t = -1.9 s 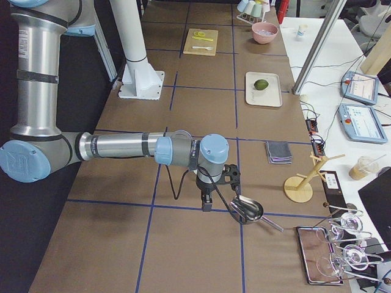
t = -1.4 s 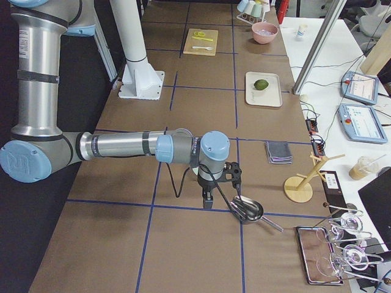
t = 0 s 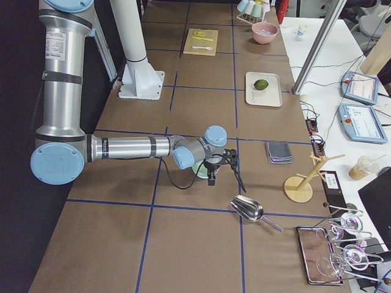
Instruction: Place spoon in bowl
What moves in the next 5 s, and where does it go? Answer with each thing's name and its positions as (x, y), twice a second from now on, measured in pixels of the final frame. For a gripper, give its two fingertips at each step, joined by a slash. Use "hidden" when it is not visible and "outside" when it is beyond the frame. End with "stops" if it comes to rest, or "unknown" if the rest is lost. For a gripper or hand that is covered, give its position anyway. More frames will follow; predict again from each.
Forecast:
light green bowl: (205, 168) (206, 162) (207, 155) (209, 132) (211, 102) (211, 84) stops
robot's right gripper: (210, 167)/(211, 183) (205, 171)/(205, 182) (205, 169)/(205, 170) (216, 135)/(216, 136) (212, 100)/(212, 100) (206, 89)/(206, 89) (204, 87)/(203, 88) (212, 80)/(209, 87) (225, 88)/(223, 99) (232, 124)/(235, 139) (219, 165)/(225, 184)

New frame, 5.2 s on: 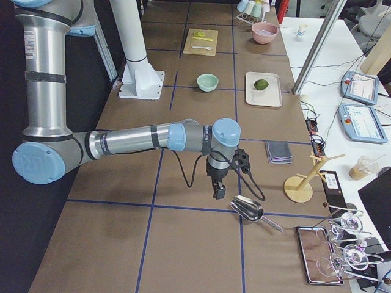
robot's left gripper: outside (221, 10)/(218, 14) (216, 27)/(213, 32) (210, 39)/(208, 45) (208, 42)/(206, 48) (207, 45)/(205, 49) (205, 46)/(204, 50) stops
robot's right gripper: (210, 176)/(216, 196) (206, 180)/(209, 201) stops

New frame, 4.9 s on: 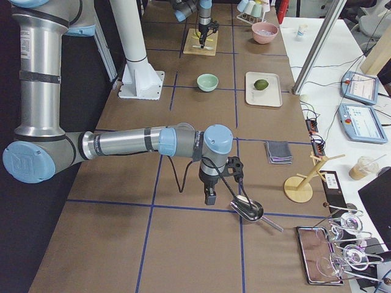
white spoon: (203, 48) (203, 56) (203, 67) (203, 76) (202, 78) stops
robot's left gripper: (204, 49)/(203, 50) (204, 55)/(203, 56) (202, 69)/(201, 70) (205, 79)/(204, 80) (207, 78)/(202, 83) (211, 67)/(205, 73) (221, 37)/(217, 43) (227, 9)/(223, 14) outside/(215, 3) outside outside

